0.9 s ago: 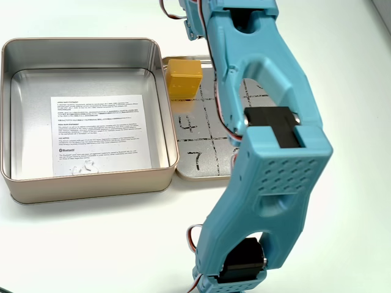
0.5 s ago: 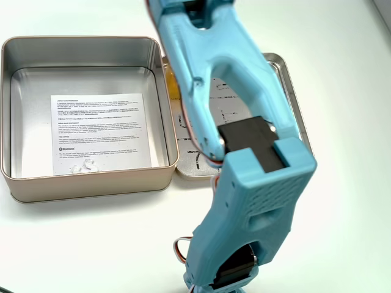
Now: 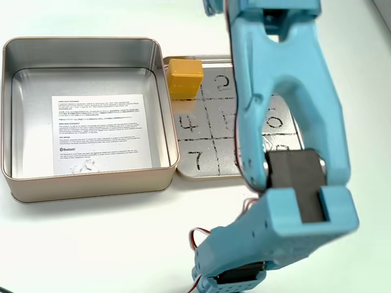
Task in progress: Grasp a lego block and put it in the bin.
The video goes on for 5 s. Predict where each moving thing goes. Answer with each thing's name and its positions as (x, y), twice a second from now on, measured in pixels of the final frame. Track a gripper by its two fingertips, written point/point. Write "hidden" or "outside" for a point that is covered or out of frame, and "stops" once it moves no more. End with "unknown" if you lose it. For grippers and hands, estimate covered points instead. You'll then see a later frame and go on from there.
yellow block: (185, 79) (185, 79) (185, 79) (185, 79) (185, 79) (185, 79) (185, 79) (185, 79) (185, 79) (164, 66) (139, 48)
blue robot gripper: (239, 40)/(240, 24) (223, 108)/(223, 89) (209, 114)/(209, 83) (205, 112)/(205, 74) (204, 107)/(203, 69) (200, 103)/(199, 67) (198, 103)/(196, 67) (194, 104)/(194, 68) (193, 105)/(193, 71) (175, 90)/(172, 58) (153, 72)/(147, 41)

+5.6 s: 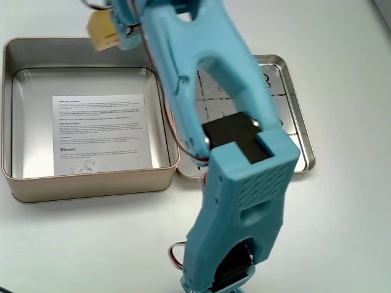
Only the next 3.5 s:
yellow block: (109, 27) (125, 68) (131, 101) (128, 111) (126, 108) stops
blue robot gripper: (126, 49)/(117, 21) (138, 87)/(126, 60) (141, 119)/(130, 93) (141, 129)/(128, 100) (159, 86)/(146, 53) (215, 70)/(214, 49) (205, 75)/(204, 57) (195, 81)/(193, 64)

